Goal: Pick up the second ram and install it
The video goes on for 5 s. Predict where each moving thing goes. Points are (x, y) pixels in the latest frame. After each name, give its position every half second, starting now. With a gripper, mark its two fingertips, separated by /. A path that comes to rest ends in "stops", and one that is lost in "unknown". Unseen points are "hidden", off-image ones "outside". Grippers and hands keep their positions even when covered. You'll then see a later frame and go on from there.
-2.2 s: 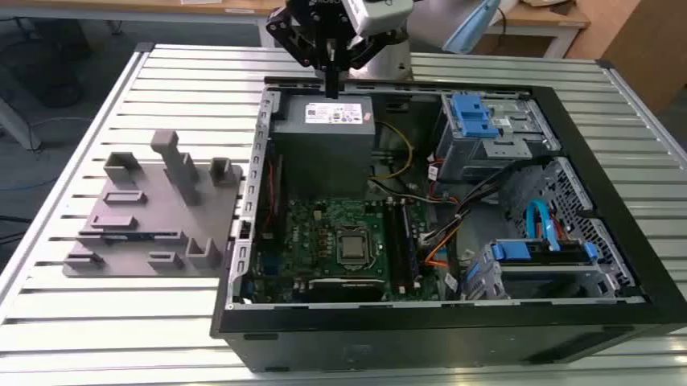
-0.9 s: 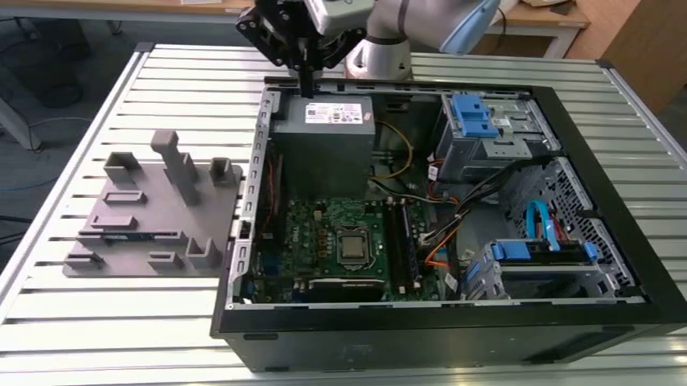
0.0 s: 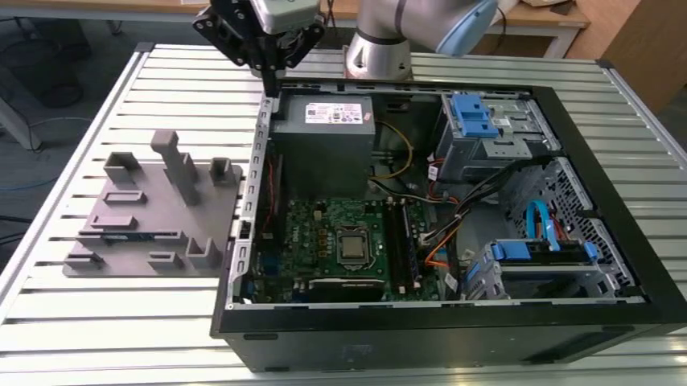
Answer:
gripper: (277, 94)/(276, 94) (264, 96)/(264, 96) (255, 99)/(254, 99) (243, 104)/(242, 104) (225, 107)/(225, 107) (213, 111)/(212, 111) (203, 115)/(202, 115) (193, 119)/(192, 119) (184, 123)/(183, 123) (174, 127)/(173, 127) (163, 131)/(163, 131)

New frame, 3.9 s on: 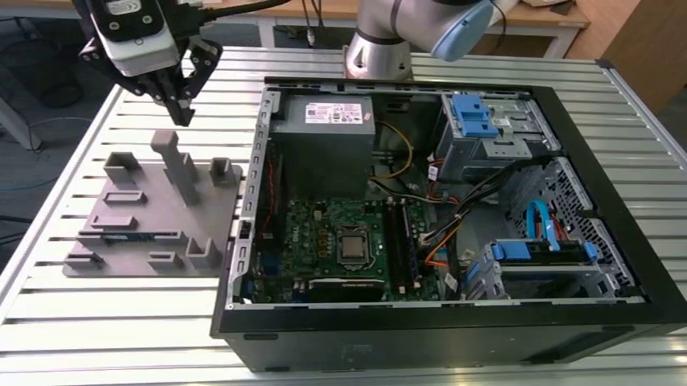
gripper: (186, 122)/(185, 122) (176, 126)/(175, 126) (165, 130)/(165, 130) (156, 134)/(155, 134) (146, 138)/(146, 138) (140, 142)/(139, 142) (133, 146)/(132, 146) (126, 151)/(126, 151) (121, 158)/(121, 158) (120, 163)/(119, 163) (118, 167)/(118, 167)

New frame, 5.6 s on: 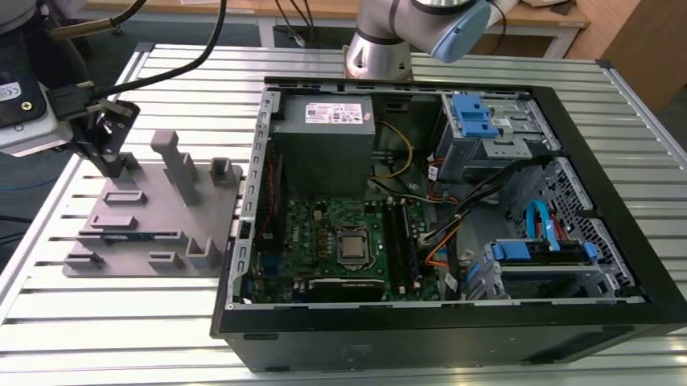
gripper: (117, 172)/(116, 172) (116, 176)/(116, 176) (117, 181)/(116, 181) (120, 186)/(119, 186) (122, 191)/(121, 191) (118, 195)/(118, 195) (117, 200)/(117, 200) (120, 204)/(120, 204) (123, 208)/(122, 208) (125, 211)/(125, 211) (127, 214)/(127, 214)

